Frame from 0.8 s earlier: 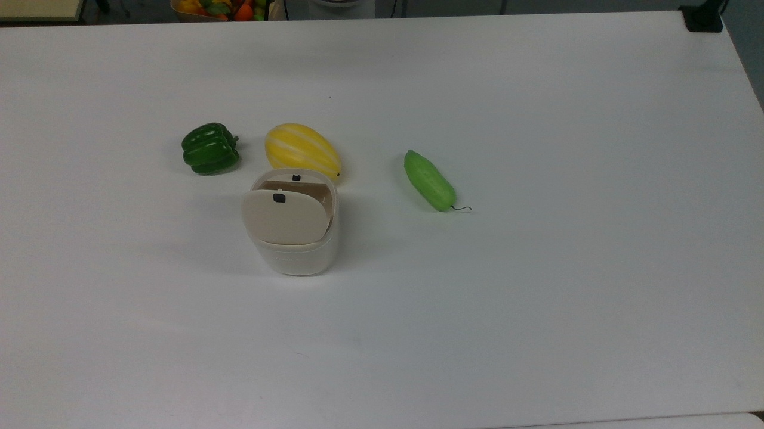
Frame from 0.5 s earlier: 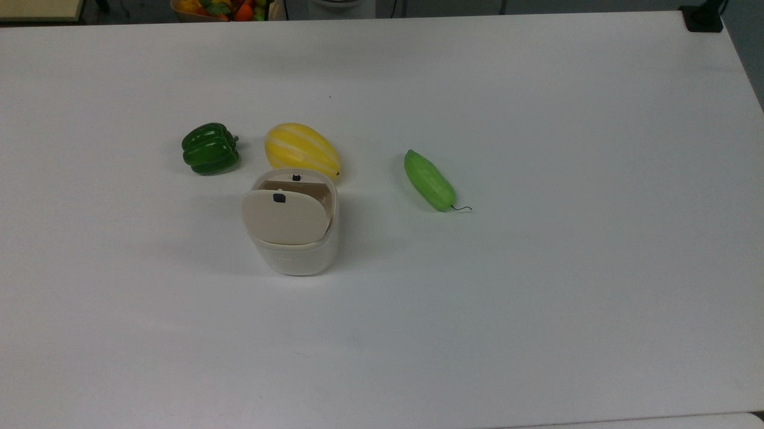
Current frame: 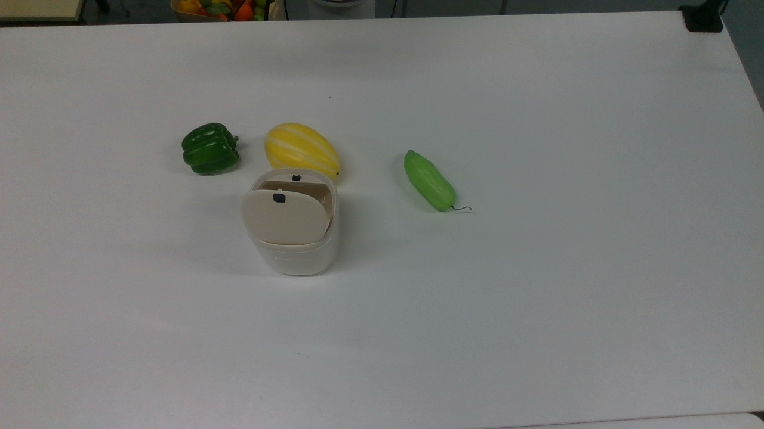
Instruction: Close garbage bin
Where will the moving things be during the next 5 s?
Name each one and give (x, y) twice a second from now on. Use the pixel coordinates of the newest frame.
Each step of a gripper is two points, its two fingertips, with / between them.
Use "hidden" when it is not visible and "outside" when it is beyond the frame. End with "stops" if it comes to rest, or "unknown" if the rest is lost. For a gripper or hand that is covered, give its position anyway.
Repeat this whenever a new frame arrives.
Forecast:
gripper: outside outside outside outside outside (215, 19)/(216, 19) (223, 51)/(223, 51) (242, 109)/(242, 109) (259, 165)/(260, 165) (287, 205)/(288, 205) (275, 209)/(276, 209)

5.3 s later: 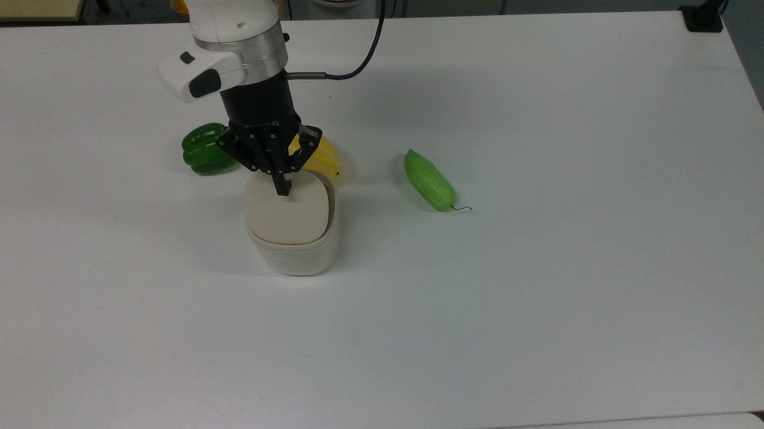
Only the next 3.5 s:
gripper: (286, 193)/(287, 193) (298, 179)/(298, 179) (302, 187)/(302, 187) (302, 190)/(303, 190) (287, 165)/(287, 165) (251, 21)/(261, 21) outside outside

